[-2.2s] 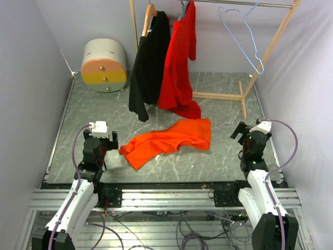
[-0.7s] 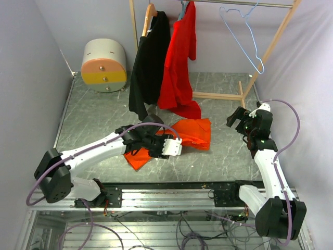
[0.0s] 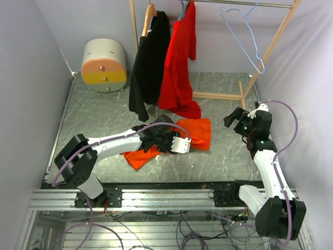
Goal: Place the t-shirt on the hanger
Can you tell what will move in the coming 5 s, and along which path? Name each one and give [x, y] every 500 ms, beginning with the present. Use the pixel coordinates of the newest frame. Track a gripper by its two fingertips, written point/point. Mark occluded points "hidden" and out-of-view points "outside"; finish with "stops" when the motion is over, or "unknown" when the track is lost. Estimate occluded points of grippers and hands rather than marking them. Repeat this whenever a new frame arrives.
robot's left gripper: [172, 138]/[170, 148] [172, 141]/[171, 144] [172, 139]/[172, 139] [168, 123]/[168, 123] [167, 123]/[167, 123] [166, 130]/[166, 130] [167, 131]/[167, 131] [169, 135]/[169, 135] [168, 138]/[168, 138] [168, 142]/[168, 142] [169, 143]/[169, 143]
robot's right gripper: [225, 118]/[240, 125] [224, 119]/[239, 125] [223, 121]/[238, 127] [212, 119]/[228, 120] [208, 84]/[228, 81] [228, 27]/[252, 30] [248, 18]/[272, 21] [244, 34]/[267, 33] [237, 44]/[248, 43] [240, 41]/[244, 40] [243, 38]/[244, 38]

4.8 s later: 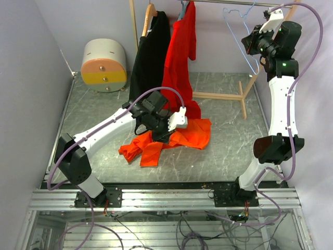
orange t-shirt: [166, 140] [165, 139] [165, 138] [163, 136] [163, 133] [162, 132] [162, 133] [161, 133] stops
light blue wire hanger: [243, 35] [242, 49] [242, 65] [238, 87] [225, 101] [214, 111] [205, 118] [200, 115] [196, 116] [190, 116] [183, 118]
robot's left gripper: [168, 143]/[168, 143] [168, 143]/[168, 143] [166, 135]/[166, 135] [156, 118]/[156, 118] [158, 110]/[158, 110] [156, 107]/[156, 107] [155, 111]/[155, 111] [152, 114]/[152, 114] [150, 112]/[150, 112] [151, 107]/[151, 107] [152, 108]/[152, 108]
robot's right gripper: [242, 40]/[243, 40] [248, 30]/[249, 30] [248, 48]/[249, 48] [238, 90]/[239, 89] [227, 107]/[228, 107] [215, 120]/[215, 119] [210, 122]/[211, 122] [207, 119]/[207, 118] [205, 119]/[205, 118] [199, 119]/[199, 119] [191, 122]/[191, 122]

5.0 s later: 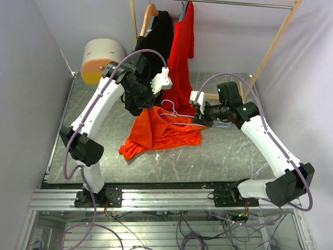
orange t-shirt: [159, 132] [159, 132] [156, 133] [155, 133] [154, 132] [153, 133] [153, 136] [153, 138] stops
light blue wire hanger: [182, 118] [177, 115] [170, 119] [169, 119] [168, 118] [166, 121] [165, 128] [163, 135] [161, 136] [160, 135] [159, 134]
robot's left gripper: [152, 108]/[152, 108] [154, 110]/[154, 110] [155, 111]/[155, 111] [155, 113]/[155, 113] [156, 111]/[156, 111] [155, 112]/[155, 112] [146, 130]/[146, 130] [144, 131]/[144, 131] [145, 131]/[145, 131] [146, 131]/[146, 131] [146, 128]/[146, 128]
robot's right gripper: [191, 122]/[191, 121] [184, 118]/[185, 117] [180, 123]/[181, 122] [178, 121]/[179, 121] [178, 124]/[178, 124] [176, 126]/[177, 125] [176, 139]/[176, 138] [174, 144]/[174, 143] [172, 142]/[172, 141] [170, 140]/[170, 139] [170, 140]/[170, 139]

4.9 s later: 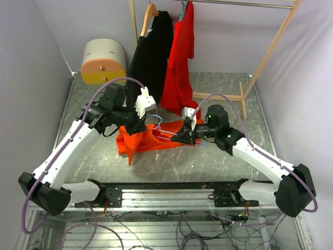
orange t-shirt: [152, 138] [153, 138] [153, 139] [153, 139] [153, 139] [151, 140] [148, 141] [146, 141] [147, 140] [147, 139] [148, 136]
light blue wire hanger: [159, 133] [159, 135] [159, 136] [159, 136] [158, 136] [158, 135] [157, 134] [156, 133] [156, 132] [156, 125] [158, 115]
robot's left gripper: [147, 129]/[147, 129] [145, 126]/[146, 127] [146, 128]/[147, 131] [147, 128]/[148, 134] [149, 129]/[150, 135] [151, 130]/[152, 136] [152, 136]/[152, 136] [147, 134]/[147, 134] [149, 132]/[149, 132] [150, 126]/[150, 126] [152, 114]/[152, 114]
robot's right gripper: [170, 140]/[170, 139] [170, 140]/[170, 140] [170, 141]/[170, 141] [170, 141]/[170, 140] [170, 140]/[170, 140] [169, 140]/[169, 139] [168, 138]/[168, 136] [168, 136]/[170, 127] [172, 133]/[174, 120] [178, 116]/[186, 103] [193, 104]/[200, 102]

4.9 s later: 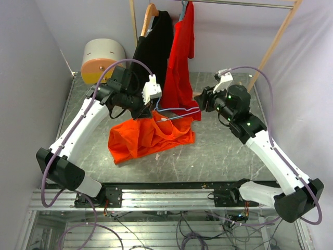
orange t-shirt: [148, 136] [148, 135] [148, 135] [148, 135] [148, 135] [149, 135] [150, 134] [151, 133] [157, 127] stops
light blue wire hanger: [158, 116] [158, 113] [159, 113] [159, 113] [158, 113] [155, 115] [154, 117] [153, 117] [155, 109] [155, 112] [155, 116]
robot's left gripper: [152, 116]/[152, 116] [153, 112]/[153, 112] [153, 112]/[153, 112] [153, 112]/[153, 112] [153, 113]/[153, 113] [150, 114]/[150, 114] [146, 117]/[146, 117] [146, 117]/[146, 117] [148, 110]/[148, 110] [155, 111]/[155, 111] [154, 115]/[154, 115]
robot's right gripper: [195, 97]/[203, 95] [176, 124]/[186, 122] [168, 130]/[179, 129] [175, 129]/[179, 129] [181, 128]/[182, 128] [194, 128]/[195, 128] [201, 120]/[202, 120] [206, 115]/[207, 116] [209, 99]/[209, 99] [200, 96]/[201, 96] [192, 94]/[193, 93]

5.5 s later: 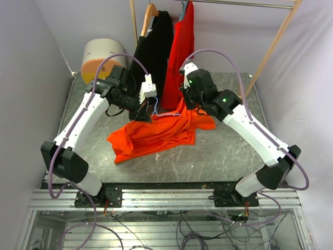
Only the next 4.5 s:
orange t-shirt: [158, 131] [156, 131] [156, 131] [156, 132] [157, 133] [158, 133] [158, 135] [157, 136] [161, 134] [165, 130]
light blue wire hanger: [156, 120] [158, 115] [159, 114] [159, 115] [158, 118] [158, 120] [158, 123] [157, 124] [163, 118] [168, 108]
robot's left gripper: [152, 121]/[152, 121] [155, 115]/[155, 115] [156, 114]/[156, 114] [156, 115]/[156, 115] [156, 117]/[156, 117] [155, 120]/[155, 120] [154, 124]/[154, 124] [154, 124]/[154, 124] [154, 119]/[154, 122] [151, 111]/[151, 114]
robot's right gripper: [185, 100]/[186, 100] [177, 106]/[177, 106] [173, 108]/[174, 108] [172, 106]/[175, 105] [169, 105]/[179, 100] [186, 112]/[194, 103] [183, 124]/[188, 113] [182, 130]/[183, 126] [189, 122]/[189, 121] [194, 119]/[194, 118]

